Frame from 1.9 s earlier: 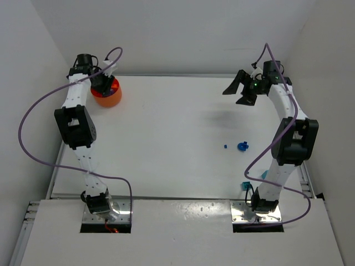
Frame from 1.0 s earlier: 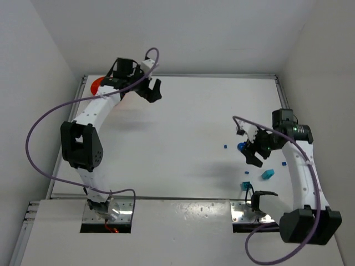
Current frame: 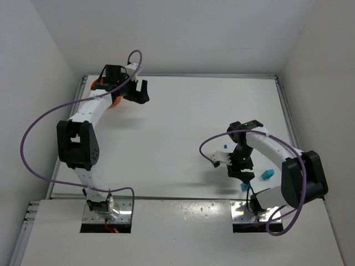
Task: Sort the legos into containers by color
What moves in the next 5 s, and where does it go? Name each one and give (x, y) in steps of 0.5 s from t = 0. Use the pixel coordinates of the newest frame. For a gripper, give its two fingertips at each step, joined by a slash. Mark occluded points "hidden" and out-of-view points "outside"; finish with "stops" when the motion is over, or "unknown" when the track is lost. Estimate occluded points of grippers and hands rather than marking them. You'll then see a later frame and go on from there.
small teal lego brick: (246, 186) (246, 186) (246, 186) (246, 186) (247, 186) hidden hidden (170, 114) (167, 112) hidden hidden
robot's left gripper: (134, 93)/(148, 99) (132, 93)/(147, 98) (131, 93)/(145, 98) (128, 94)/(143, 98) (129, 94)/(143, 99) (131, 94)/(145, 98) (136, 105)/(143, 101) (157, 112)/(160, 107) (160, 109)/(161, 105) (166, 110)/(166, 107) (167, 109)/(167, 107)
robot's right gripper: (245, 183)/(242, 171) (239, 190)/(238, 180) (243, 188)/(242, 175) (246, 194)/(244, 180) (251, 194)/(249, 183) (238, 181)/(237, 174) (200, 152)/(202, 145) (171, 119)/(175, 113) (164, 115)/(168, 109) stops

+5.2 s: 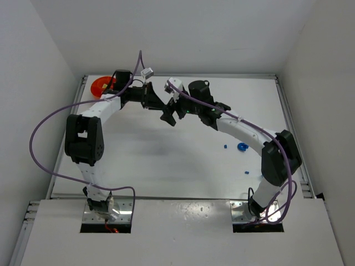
small teal lego brick: hidden (136, 91) (117, 88) (97, 85) (95, 88) (99, 95) (99, 96) hidden hidden hidden hidden
robot's left gripper: (166, 108)/(165, 107) (134, 90)/(137, 89) (94, 85)/(99, 84) (94, 85)/(98, 83) (91, 88)/(95, 86) (91, 90)/(97, 86) (109, 75)/(119, 75) (139, 88)/(153, 94) (146, 95)/(159, 100) stops
robot's right gripper: (161, 117)/(171, 102) (182, 129)/(192, 113) (204, 135)/(216, 122) (204, 130)/(216, 118) (206, 129)/(219, 118) (210, 126)/(224, 117) (231, 141)/(244, 134) (264, 161)/(278, 155) (262, 168)/(276, 163) (263, 175)/(277, 170) (266, 175)/(277, 172)

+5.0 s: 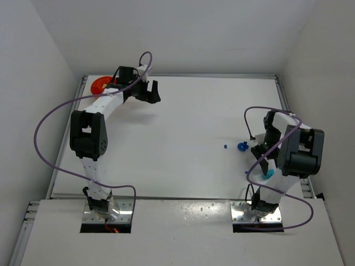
long teal lego brick: (268, 174) (266, 167) (248, 135) (200, 111) (178, 100) (170, 107) (146, 95) (112, 77) (79, 85) (91, 88) (97, 90)
robot's left gripper: (146, 94)/(159, 99) (144, 94)/(157, 99) (148, 96)/(157, 95) (170, 100)/(171, 96) (172, 104)/(172, 99) (171, 106)/(171, 104) (149, 96)/(149, 95) (100, 73)/(104, 72) (76, 84)/(80, 83) (87, 87)/(91, 86) (94, 89)/(98, 89)
robot's right gripper: (266, 175)/(277, 172) (269, 173)/(272, 172) (253, 133)/(257, 131) (204, 113)/(206, 110) (180, 103)/(183, 98) (175, 110)/(177, 105) (190, 107)/(202, 95) (212, 111)/(228, 106) (214, 109)/(228, 107) (214, 109)/(228, 108) (214, 111)/(228, 110)

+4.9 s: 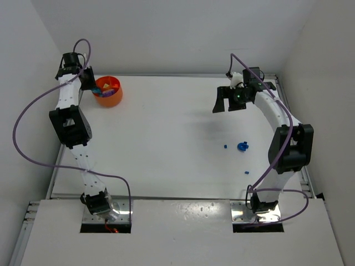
orange round divided container: (108, 91) (118, 94) (138, 98) (140, 101) (128, 100) (115, 98) (112, 97) (116, 96) stops
long teal lego brick: (96, 90) (105, 93) (125, 96) (126, 97) (115, 95) (102, 96) (100, 93) (106, 88) (106, 88) (106, 88) hidden
robot's left gripper: (93, 88)/(97, 87) (104, 92)/(108, 91) (123, 95)/(127, 95) (125, 96)/(129, 96) (111, 90)/(115, 90) (95, 93)/(100, 94) (89, 93)/(100, 92) (84, 70)/(103, 68) (131, 77)/(145, 86) (157, 88)/(168, 96) (152, 86)/(164, 93)
robot's right gripper: (214, 111)/(228, 110) (214, 111)/(228, 110) (215, 114)/(228, 113) (215, 114)/(228, 113) (215, 114)/(228, 112) (215, 114)/(228, 112) (215, 115)/(228, 112) (217, 116)/(231, 113) (244, 131)/(253, 129) (245, 148)/(255, 141) (241, 152)/(245, 139)

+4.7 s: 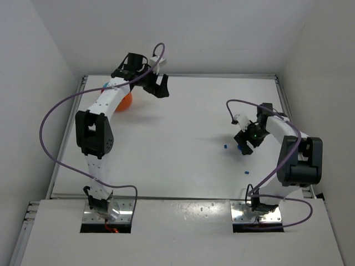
rounded blue lego piece: (242, 146) hidden hidden hidden (214, 117) (204, 113) (192, 109) (190, 107) (181, 99) (153, 80) (117, 60)
robot's left gripper: (156, 87)/(168, 94) (151, 88)/(163, 94) (150, 88)/(163, 94) (150, 88)/(163, 94) (160, 99)/(168, 104) (178, 98)/(180, 107) (188, 98)/(188, 108) (189, 101)/(188, 107) (188, 103)/(188, 104) (152, 75)/(153, 75) (115, 58)/(116, 59)
robot's right gripper: (243, 153)/(251, 143) (242, 156)/(245, 143) (242, 149)/(245, 140) (240, 145)/(242, 138) (224, 116)/(227, 110) (204, 115)/(206, 112) (192, 113)/(193, 111) (191, 110)/(192, 108) (190, 108)/(191, 106) (199, 110)/(203, 105) (203, 111)/(207, 107)

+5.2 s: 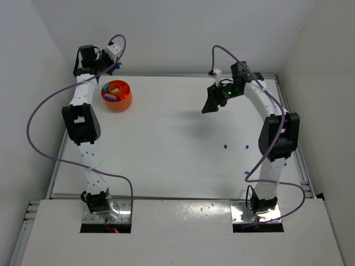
rounded blue lego piece: (117, 66) (118, 78) (120, 82) (121, 87) hidden hidden hidden hidden hidden hidden hidden
robot's left gripper: (116, 63)/(117, 63) (118, 75)/(118, 75) (119, 80)/(119, 81) (115, 78)/(118, 83) (109, 54)/(120, 64) (163, 70)/(172, 82) (174, 93)/(180, 103) (174, 97)/(180, 105) (174, 93)/(181, 101) (175, 92)/(182, 99) (176, 91)/(183, 98)
robot's right gripper: (203, 112)/(207, 107) (203, 112)/(208, 107) (203, 112)/(208, 107) (204, 112)/(209, 107) (221, 126)/(229, 121) (264, 151)/(274, 148) (276, 157)/(286, 155) (279, 159)/(288, 157) (277, 161)/(286, 159) (279, 165)/(286, 164) (282, 166)/(286, 165)

